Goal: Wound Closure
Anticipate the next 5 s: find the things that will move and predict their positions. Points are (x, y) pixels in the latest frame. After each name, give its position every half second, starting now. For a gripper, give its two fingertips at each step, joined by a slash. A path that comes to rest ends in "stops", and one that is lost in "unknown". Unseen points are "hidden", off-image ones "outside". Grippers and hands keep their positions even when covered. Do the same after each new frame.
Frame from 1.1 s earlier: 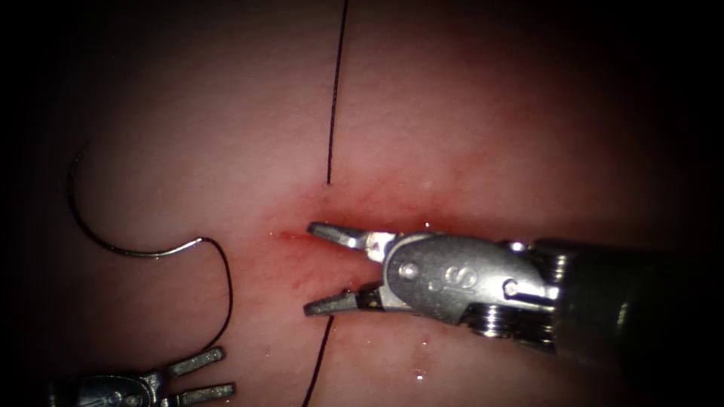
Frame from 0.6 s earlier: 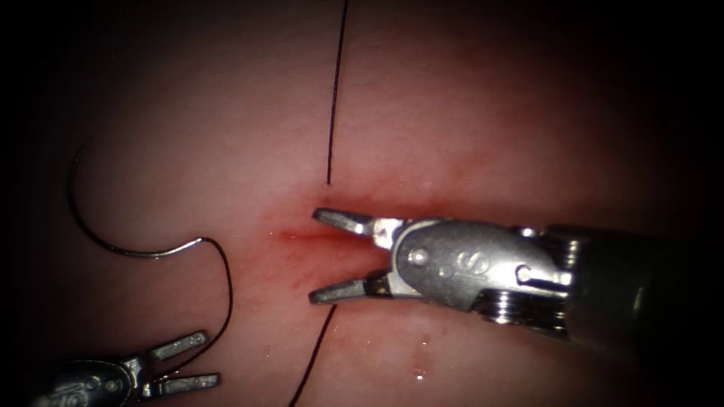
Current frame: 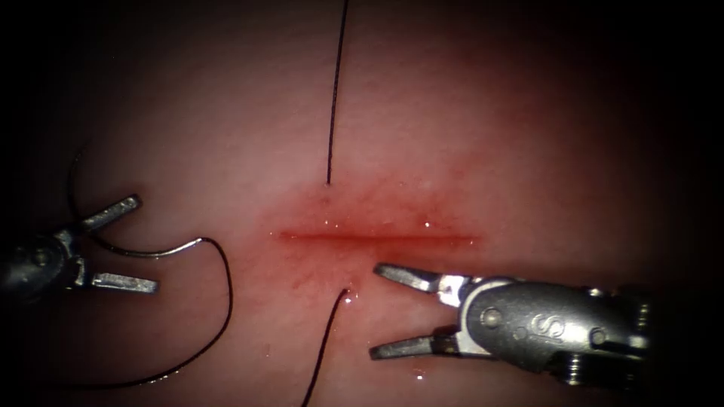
curved suture needle: (115, 219) (115, 219) (117, 222) (90, 220) hidden hidden hidden hidden (31, 117) (35, 120) (38, 123)
black suture thread: (256, 251) (256, 251) (256, 252) (249, 251) (226, 242) (213, 232) (212, 225) (214, 219) (216, 215) (219, 215) (222, 216)
left gripper: (138, 200)/(156, 287) (135, 187)/(143, 266) (164, 216)/(167, 269) (156, 244)/(157, 265) outside outside outside outside (70, 118)/(82, 146) (76, 120)/(88, 147) (82, 123)/(94, 149)
right gripper: (376, 268)/(370, 353) (385, 314)/(382, 397) (390, 325)/(387, 405) (385, 318)/(381, 399) (343, 281)/(337, 357) (315, 272)/(309, 322) (313, 313)/(309, 339) (316, 369)/(312, 381) (317, 402)/(315, 405) outside outside

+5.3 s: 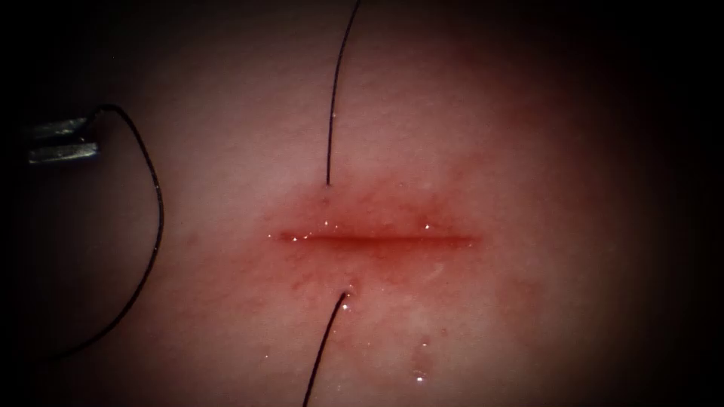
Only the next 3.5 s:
curved suture needle: (41, 124) (43, 132) (27, 142) (30, 139) (39, 127) (45, 129) (48, 129) (51, 130)
left gripper: (86, 124)/(97, 149) (88, 133)/(98, 159) (67, 141)/(76, 168) (71, 138)/(81, 165) (82, 126)/(93, 152) (91, 129)/(101, 154) (95, 130)/(105, 155) (99, 131)/(108, 156)
right gripper: outside (384, 286)/(387, 366) (321, 275)/(325, 344) (314, 316)/(313, 329) (310, 354)/(310, 365) outside outside outside

